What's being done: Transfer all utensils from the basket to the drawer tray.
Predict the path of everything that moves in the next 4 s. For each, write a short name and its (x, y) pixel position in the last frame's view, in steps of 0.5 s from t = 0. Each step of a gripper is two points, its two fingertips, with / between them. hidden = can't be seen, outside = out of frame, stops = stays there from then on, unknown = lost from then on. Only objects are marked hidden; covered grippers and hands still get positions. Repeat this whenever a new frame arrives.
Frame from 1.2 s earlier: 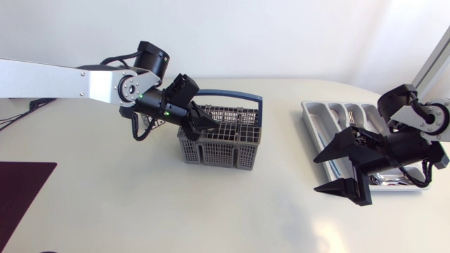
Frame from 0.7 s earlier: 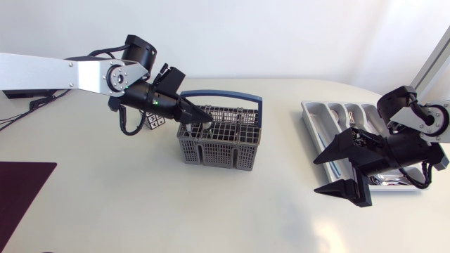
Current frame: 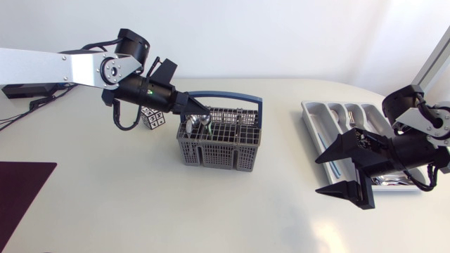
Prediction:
small metal spoon: (207, 129) (210, 113) (229, 122) (249, 146) (252, 152) (272, 155) (302, 157) (369, 167) (385, 177)
robot's left gripper: (210, 112)/(210, 112) (209, 87)/(209, 87) (230, 106)/(230, 106) (255, 136)/(255, 136) (257, 142)/(257, 142) (253, 123)/(256, 142) (215, 75)/(229, 112) (205, 101)/(212, 137) (202, 104)/(207, 138)
robot's right gripper: (315, 195)/(315, 164) (318, 190)/(319, 157) (284, 170)/(292, 132) (246, 165)/(250, 142) (244, 158)/(245, 155) (242, 168)/(242, 168) (296, 162)/(296, 162) (370, 171)/(370, 171) (390, 178)/(391, 176)

